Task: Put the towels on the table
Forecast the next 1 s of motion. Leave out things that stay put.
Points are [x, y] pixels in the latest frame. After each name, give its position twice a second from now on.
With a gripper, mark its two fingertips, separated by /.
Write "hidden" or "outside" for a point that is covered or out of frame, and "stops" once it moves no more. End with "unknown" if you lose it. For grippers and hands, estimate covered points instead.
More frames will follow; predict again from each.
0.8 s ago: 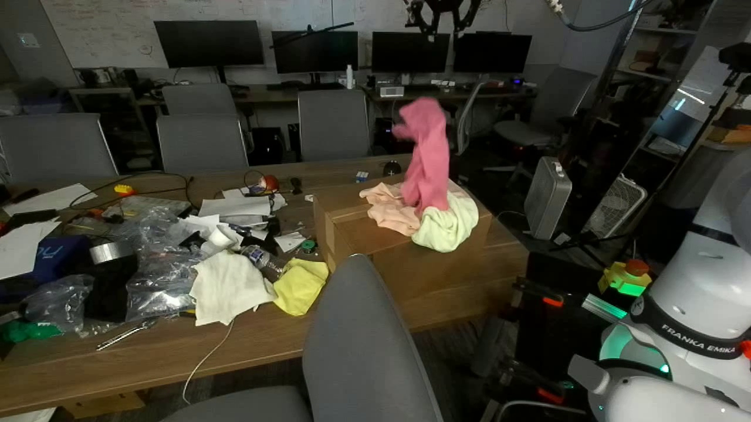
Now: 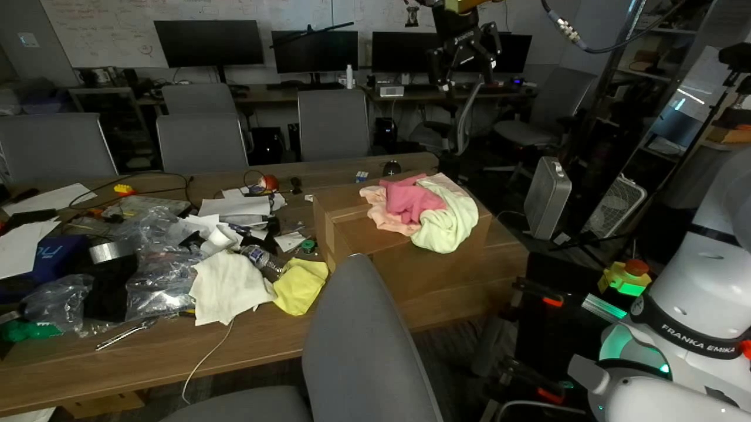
gripper: [488, 82]/[454, 101] [512, 102]/[489, 129] [497, 118]/[477, 144]

